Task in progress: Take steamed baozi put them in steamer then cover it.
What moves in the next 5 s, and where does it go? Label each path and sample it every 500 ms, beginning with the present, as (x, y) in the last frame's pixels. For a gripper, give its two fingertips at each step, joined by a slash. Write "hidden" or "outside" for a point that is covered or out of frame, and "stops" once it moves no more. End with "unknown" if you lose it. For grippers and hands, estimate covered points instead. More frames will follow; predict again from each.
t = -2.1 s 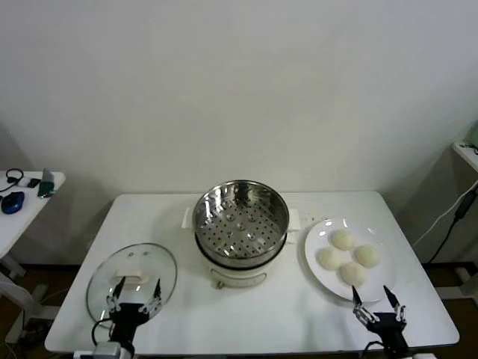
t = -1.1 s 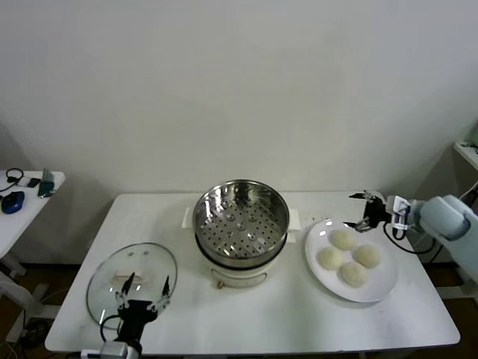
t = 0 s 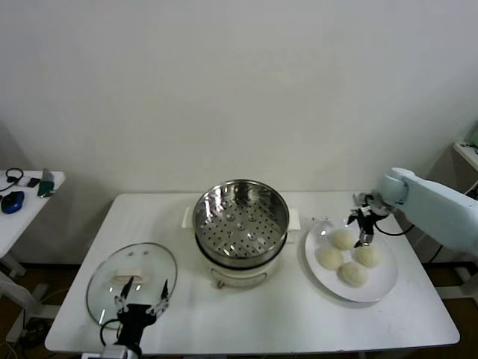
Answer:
white baozi: (343, 239) (340, 238) (324, 210) (294, 186) (262, 194) (243, 202) (240, 206) stops
robot's right gripper: (345, 228)/(350, 251) (339, 233)/(343, 251) (322, 194)/(330, 212) (255, 184)/(274, 197) (235, 192)/(255, 198) (228, 203)/(250, 208) (238, 191)/(264, 200) (317, 196)/(334, 222) (335, 237)/(344, 264) (329, 247)/(335, 272) (328, 247)/(332, 268)

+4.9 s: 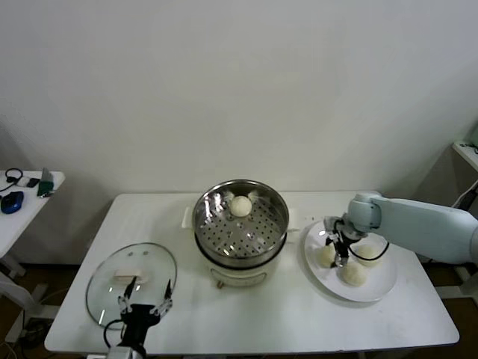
white baozi: (329, 257) (332, 233) (279, 192) (230, 210) (217, 217) (215, 223) stops
white baozi: (353, 274) (353, 274) (353, 274) (353, 274) (353, 274) (353, 274) (353, 274) (353, 274) (353, 274) (352, 272) (348, 246)
robot's left gripper: (137, 282)/(170, 284) (138, 279)/(171, 281) (139, 275)/(173, 278) (137, 275)/(170, 278) (136, 275)/(169, 278) (136, 275)/(170, 278) (137, 272)/(171, 275) (137, 273)/(171, 276) stops
robot's right gripper: (327, 249)/(331, 270) (326, 216)/(332, 238) (265, 185)/(272, 209) (219, 203)/(225, 226) (210, 214)/(216, 236) (220, 205)/(228, 231) (312, 208)/(323, 236) (346, 249)/(354, 278) (351, 260)/(358, 288) (350, 265)/(355, 288) (339, 231)/(347, 253)

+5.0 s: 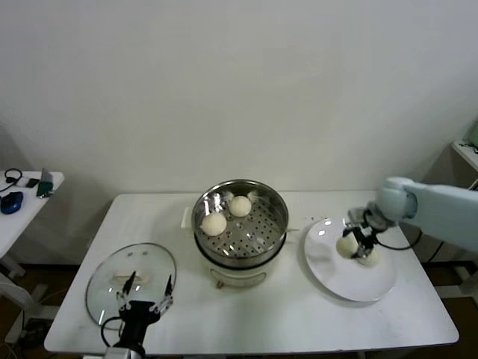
white baozi: (348, 246) (299, 235) (257, 229) (244, 241) stops
white baozi: (367, 256) (367, 256) (367, 256) (367, 256) (367, 256) (367, 256) (367, 256) (367, 256) (367, 255) (358, 238) (330, 204)
robot's right gripper: (339, 231)/(347, 253) (271, 199)/(293, 218) (238, 231)/(263, 238) (226, 242)/(250, 245) (226, 230)/(255, 235) (300, 191)/(326, 211) (362, 219)/(377, 245) (369, 240)/(380, 266) (364, 246)/(373, 270) (362, 239)/(369, 259) (322, 190)/(328, 212)

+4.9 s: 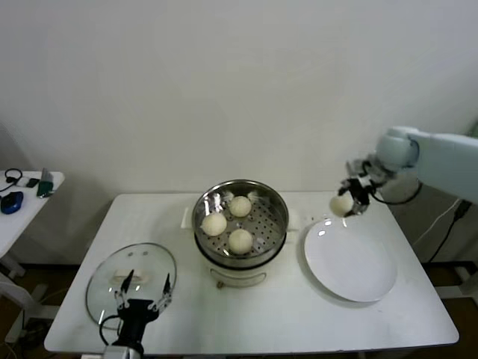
white baozi: (342, 205) (283, 200) (262, 215) (260, 220) stops
robot's left gripper: (134, 275)/(168, 278) (132, 272)/(166, 275) (130, 273)/(164, 275) (130, 273)/(165, 275) (134, 269)/(168, 272) (137, 263)/(170, 267) (133, 262)/(166, 268) (116, 254)/(149, 265) (96, 256)/(117, 270) (110, 272)/(122, 286) (115, 263)/(124, 278)
robot's right gripper: (335, 197)/(342, 218) (281, 193)/(287, 216) (260, 208)/(266, 228) (257, 211)/(265, 234) (269, 181)/(272, 208) (313, 141)/(298, 164) (319, 151)/(297, 169) (363, 219)/(338, 227) (375, 271)/(348, 275) (378, 289)/(351, 289) (379, 296)/(351, 296)

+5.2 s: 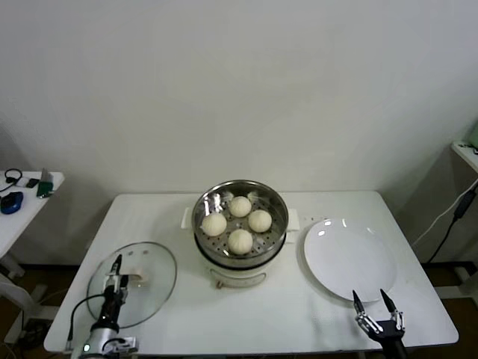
glass lid with white handle: (131, 284) (126, 270) (121, 257) (135, 239) (176, 216) (204, 213) (228, 216) (242, 218) stops
robot's left gripper: (118, 259)/(126, 273) (124, 264)/(126, 270) (118, 259)/(119, 260) (109, 214)/(111, 216) (160, 195)/(161, 197) (221, 191)/(221, 193) (242, 197)/(243, 199) (237, 198)/(237, 200) (235, 200)/(236, 202) (235, 197)/(238, 211) (204, 199)/(220, 220)
robot's right gripper: (380, 297)/(352, 297) (379, 296)/(350, 296) (381, 295)/(352, 295) (385, 294)/(355, 294) (383, 291)/(353, 292) (389, 290)/(359, 291) (393, 288)/(362, 288) (392, 289)/(362, 290) (391, 288)/(360, 290) (392, 287)/(361, 288) (394, 282)/(363, 283)

